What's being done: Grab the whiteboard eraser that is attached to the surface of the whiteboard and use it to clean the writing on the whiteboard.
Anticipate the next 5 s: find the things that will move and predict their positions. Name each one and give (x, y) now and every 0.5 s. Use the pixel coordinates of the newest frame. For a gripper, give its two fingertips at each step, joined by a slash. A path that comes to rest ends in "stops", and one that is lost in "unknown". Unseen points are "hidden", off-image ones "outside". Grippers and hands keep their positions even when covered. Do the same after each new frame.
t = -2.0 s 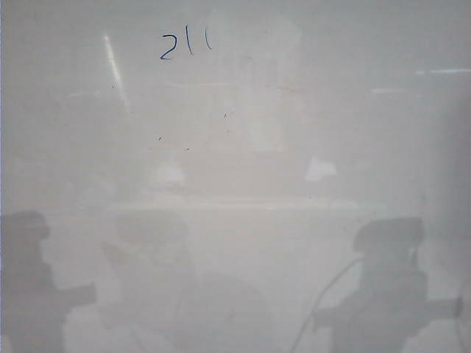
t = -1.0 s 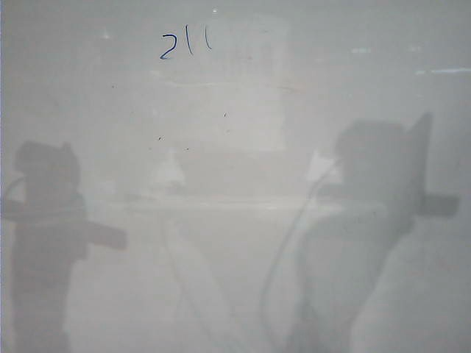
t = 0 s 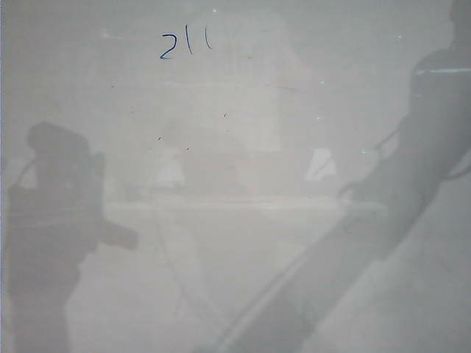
white whiteboard eraser: hidden hidden hidden hidden hidden hidden hidden (371, 4) (261, 21) (212, 43) (181, 83)
robot's left gripper: outside outside outside outside outside (30, 3)/(30, 3) (26, 5)/(26, 5) outside outside outside outside
robot's right gripper: outside outside outside outside outside outside outside outside outside (187, 23)/(220, 3) (155, 78)/(185, 57)

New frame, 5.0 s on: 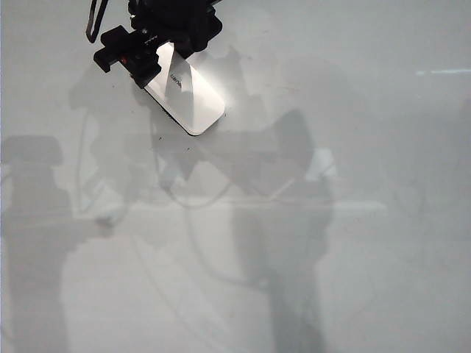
white whiteboard eraser: (180, 88) (190, 43) (184, 61) (259, 27) (413, 28) (470, 42) (468, 64) (466, 56) (464, 51) stops
robot's right gripper: (155, 78)/(186, 56) (175, 10)/outside (142, 81)/(170, 57) outside outside outside (459, 31)/outside (461, 21)/outside (455, 12)/outside outside outside

